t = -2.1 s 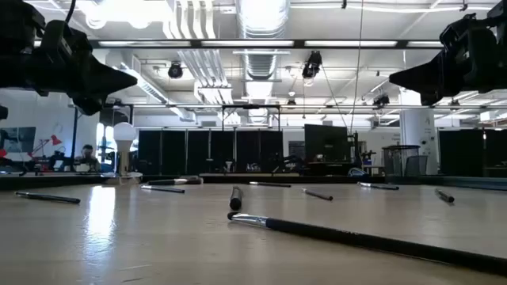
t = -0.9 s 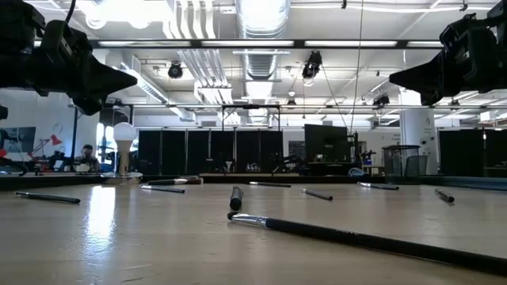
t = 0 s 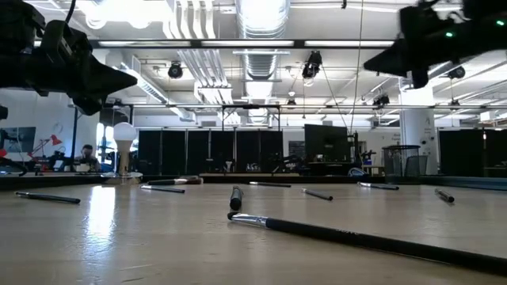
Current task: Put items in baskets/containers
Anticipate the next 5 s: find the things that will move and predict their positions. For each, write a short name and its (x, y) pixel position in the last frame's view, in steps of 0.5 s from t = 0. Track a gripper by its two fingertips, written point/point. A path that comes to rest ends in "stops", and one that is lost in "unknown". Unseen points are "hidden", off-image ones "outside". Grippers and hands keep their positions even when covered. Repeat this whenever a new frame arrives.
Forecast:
black makeup brush with silver ferrule: (378, 186) (378, 186) (378, 186) (378, 186) (375, 186) (379, 185) (385, 171) (389, 151) (394, 130) (394, 127) (393, 135)
robot's right gripper: (360, 70)/(360, 70) (348, 127)/(348, 127) (361, 160)/(365, 160) (360, 179)/(369, 178) (364, 185)/(369, 184) (363, 187)/(365, 187) (329, 155)/(329, 155) (338, 98)/(338, 98) (387, 91)/(387, 91) (390, 94)/(390, 94) (388, 110)/(388, 110)

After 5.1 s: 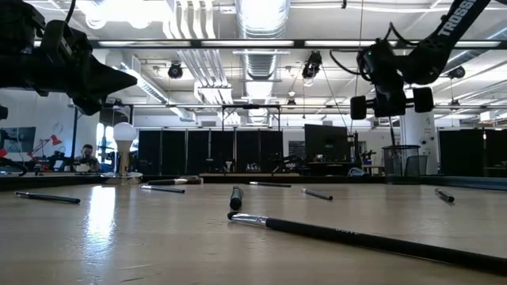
black makeup brush with silver ferrule: (392, 138) (393, 149) (393, 159) (399, 161) (404, 162) stops
robot's left gripper: (134, 89)/(134, 89) (134, 89)/(134, 89) (134, 89)/(134, 89) (134, 89)/(134, 89) (134, 89)/(134, 89) (134, 89)/(134, 89) (135, 85)/(135, 85) (140, 89)/(140, 89) (155, 126)/(155, 126) (147, 150)/(147, 150) (147, 170)/(147, 170)
robot's right gripper: (389, 116)/(389, 116) (388, 128)/(389, 128) (387, 141)/(387, 141) (386, 138)/(390, 138) (364, 120)/(364, 120) (328, 99)/(328, 99) (337, 104)/(337, 104) (338, 106)/(338, 106) stops

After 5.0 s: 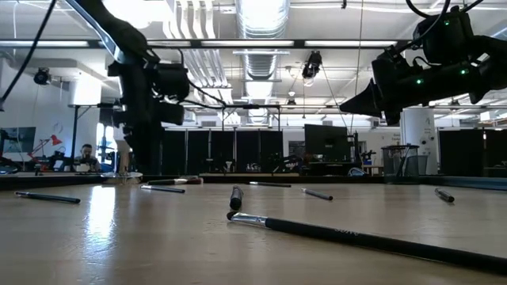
black makeup brush with silver ferrule: (162, 188) (170, 188) (181, 187) (182, 179) (201, 147) (220, 130) (225, 125) (231, 122) (272, 105) (339, 97) (383, 110)
robot's left gripper: (147, 168)/(147, 168) (142, 183)/(139, 183) (126, 193)/(124, 193) (125, 178)/(125, 178) (165, 142)/(165, 142) (195, 119)/(195, 119) (199, 115)/(199, 115) (201, 115)/(201, 115) (218, 107)/(218, 102) (224, 107)/(224, 107) (227, 112)/(227, 112)
robot's right gripper: (339, 109)/(339, 109) (339, 109)/(339, 109) (339, 109)/(339, 109) (336, 103)/(336, 103) (293, 103)/(294, 105) (246, 119)/(247, 114) (225, 126)/(225, 119) (225, 131)/(225, 131) (262, 117)/(262, 117) (344, 80)/(344, 80) (382, 97)/(382, 97)

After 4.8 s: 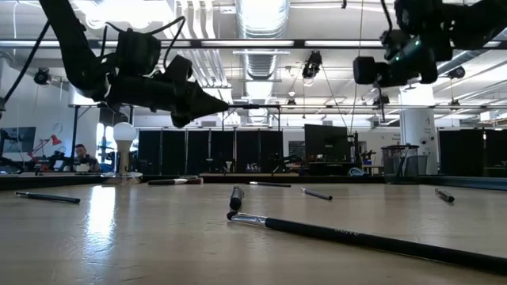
black makeup brush with silver ferrule: (381, 97) (387, 130) (391, 155) (401, 158) stops
thin black makeup brush: (270, 184) (270, 184) (270, 184) (270, 184) (270, 184) (270, 184) (270, 184) (270, 177) (271, 160) (262, 65) (250, 30)
robot's left gripper: (227, 108)/(227, 108) (227, 112)/(227, 112) (225, 116)/(225, 116) (225, 116)/(225, 116) (224, 118)/(224, 118) (220, 124)/(220, 124) (211, 124)/(211, 124) (210, 126)/(210, 126) (212, 108)/(212, 108) (230, 49)/(230, 49) (255, 34)/(254, 27)
robot's right gripper: (376, 87)/(376, 87) (386, 115)/(386, 115) (388, 137)/(389, 137) (384, 135)/(393, 135) (352, 117)/(354, 118) (311, 119)/(311, 119) (283, 159)/(287, 160) (280, 188)/(285, 188) (289, 169)/(290, 169) (273, 65)/(273, 65) (257, 46)/(257, 46)

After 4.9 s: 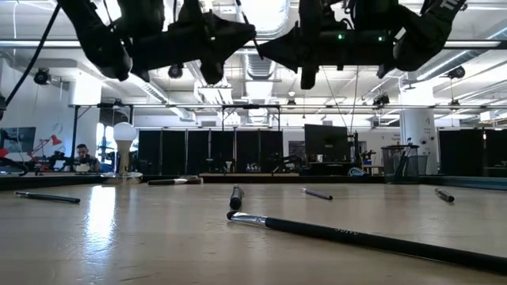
thin black makeup brush: (250, 30) (254, 29) (264, 151) (279, 183) (283, 184) (283, 184) (282, 171) (280, 150) (284, 136) (293, 128) (302, 120)
robot's left gripper: (254, 35)/(254, 30) (255, 35)/(255, 31) (247, 55)/(247, 49) (230, 113)/(231, 111) (242, 163)/(245, 162) (253, 182)/(257, 182) (253, 190)/(253, 190) (249, 152)/(249, 152) (254, 135)/(254, 135) (252, 136)/(252, 136) (246, 134)/(247, 131)
robot's right gripper: (258, 48)/(258, 48) (256, 44)/(256, 44) (257, 59)/(257, 59) (281, 121)/(281, 121) (283, 125)/(285, 127) (284, 127)/(286, 129) (285, 127)/(286, 128) (287, 130)/(289, 129) (281, 137)/(280, 132) (281, 149)/(281, 148) (304, 130)/(304, 130)

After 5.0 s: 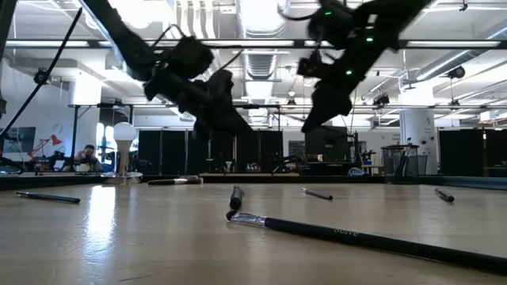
thin black makeup brush: (302, 120) (346, 120) (391, 120) (395, 143) (398, 157) stops
black makeup brush with silver ferrule: (444, 195) (444, 195) (444, 195) (444, 195) (444, 195) (444, 195) (444, 195) (444, 195) (446, 194) (448, 194) (415, 175)
robot's left gripper: (246, 134)/(247, 131) (233, 125)/(234, 121) (233, 124)/(234, 121) (233, 125)/(234, 121) (233, 125)/(234, 121) (229, 129)/(229, 125) (217, 112)/(217, 112) (215, 114)/(215, 114) (215, 116)/(215, 116) stops
robot's right gripper: (304, 130)/(304, 130) (366, 103)/(367, 103) (384, 112)/(384, 112) (383, 123)/(385, 123) (386, 121)/(392, 121) (362, 102)/(362, 102) (358, 114)/(358, 114) (421, 168)/(424, 168) (434, 184)/(456, 184) (426, 195)/(435, 195) (404, 182)/(404, 182)

